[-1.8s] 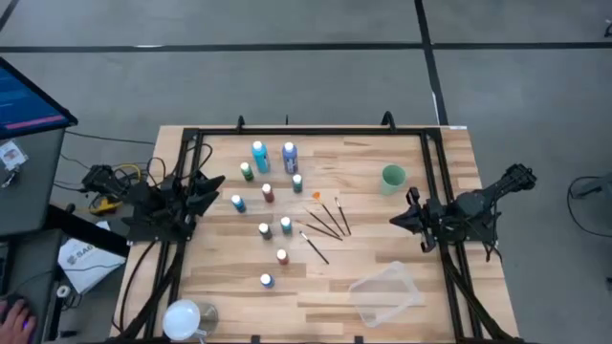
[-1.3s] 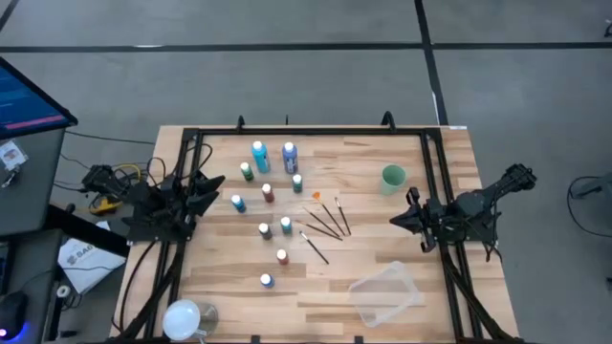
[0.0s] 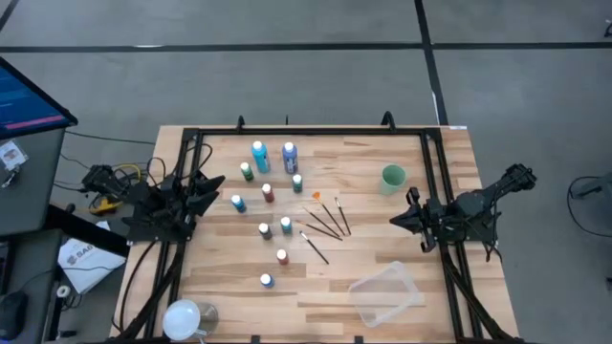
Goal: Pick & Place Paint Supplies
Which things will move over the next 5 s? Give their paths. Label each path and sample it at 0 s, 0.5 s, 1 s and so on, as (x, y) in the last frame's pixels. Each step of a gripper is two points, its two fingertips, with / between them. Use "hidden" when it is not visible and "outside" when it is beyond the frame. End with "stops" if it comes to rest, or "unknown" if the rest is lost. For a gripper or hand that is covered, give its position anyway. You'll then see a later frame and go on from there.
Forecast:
robot's left gripper: (221, 185)/(219, 192) (220, 182)/(218, 190) (213, 174)/(211, 181) (209, 171)/(207, 177) (204, 164)/(201, 169) (202, 160)/(198, 163) (201, 163)/(195, 167) stops
robot's right gripper: (390, 220)/(390, 220) (390, 220)/(390, 220) (391, 219)/(391, 219) (418, 193)/(418, 193) (433, 158)/(431, 154) (406, 148)/(416, 132) (336, 176)/(342, 159) (286, 232)/(288, 214) (276, 261)/(276, 244) (279, 261)/(279, 245) (282, 256)/(282, 249)

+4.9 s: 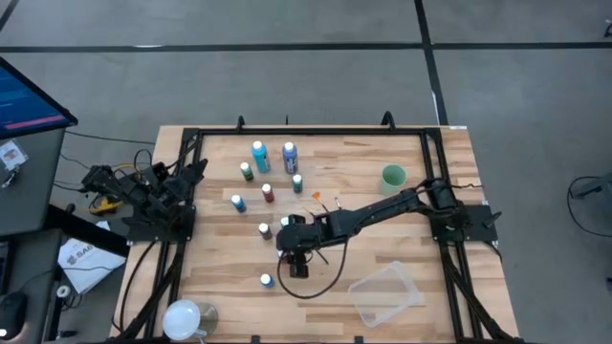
red paint bottle: (282, 256) (284, 259) (319, 265) (377, 269) (387, 275) (361, 286) stops
robot's right gripper: (282, 258)/(282, 248) (281, 260)/(281, 254) (321, 265)/(321, 258) (378, 266)/(381, 260) (388, 276)/(393, 271) (361, 286)/(364, 279) (360, 292)/(363, 285) (360, 293)/(363, 283) (350, 290)/(355, 272) (300, 240)/(305, 221) (280, 227)/(285, 211)

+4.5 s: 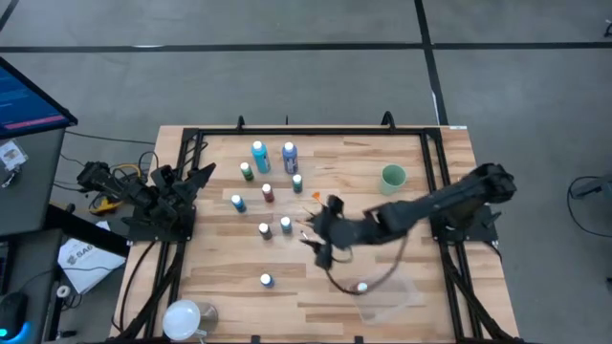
teal paint bottle: (286, 226) (286, 225) (286, 225) (286, 223) (287, 221) (294, 223) (327, 259) (371, 307) (382, 308) (372, 302) (368, 299)
robot's right gripper: (300, 240)/(305, 221) (280, 227)/(285, 211) (279, 224)/(284, 209) (279, 226)/(284, 211) (283, 223)/(286, 215) (287, 211)/(289, 205) (327, 257)/(327, 249) (372, 306)/(374, 298) (377, 307)/(380, 299) (368, 301)/(371, 294) (363, 298)/(367, 291)

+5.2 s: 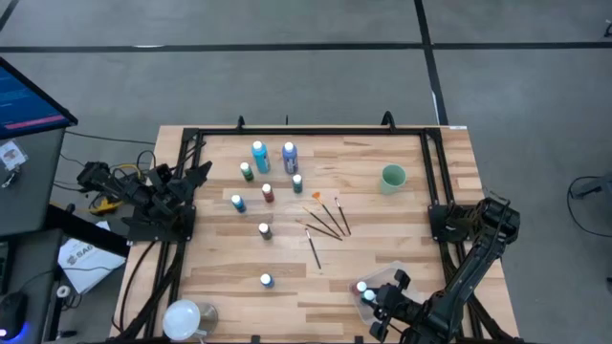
robot's right gripper: (363, 298)/(367, 291) (361, 298)/(365, 291) (360, 298)/(365, 289) (358, 298)/(364, 286) (354, 283)/(360, 264) (305, 262)/(308, 243) (264, 285)/(263, 265) (259, 292)/(258, 274) (264, 289)/(263, 271) (263, 283)/(263, 267) (265, 277)/(264, 270)

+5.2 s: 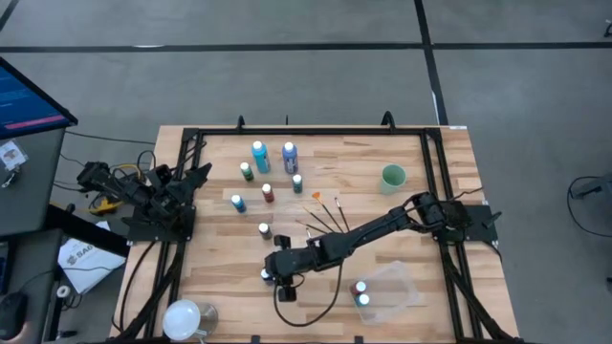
blue paint bottle: (268, 277) (300, 284) (333, 292) (366, 300) (370, 304) (373, 307) stops
robot's right gripper: (265, 277)/(265, 270) (272, 268)/(271, 260) (321, 272)/(321, 263) (367, 299)/(368, 291) (383, 301)/(385, 294) (378, 304)/(380, 297) (371, 311)/(373, 304) stops

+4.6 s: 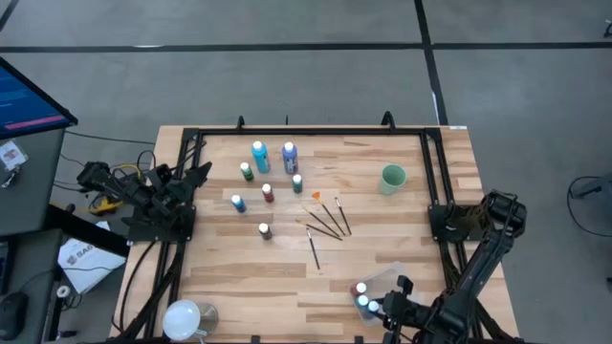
robot's right gripper: (370, 310)/(372, 302) (369, 310)/(371, 302) (369, 310)/(371, 302) (369, 310)/(372, 302) (369, 309)/(372, 301) (370, 308)/(372, 300) (369, 308)/(372, 299) (367, 317)/(369, 305) (367, 326)/(369, 307) (371, 330)/(371, 309) (329, 277)/(331, 258)

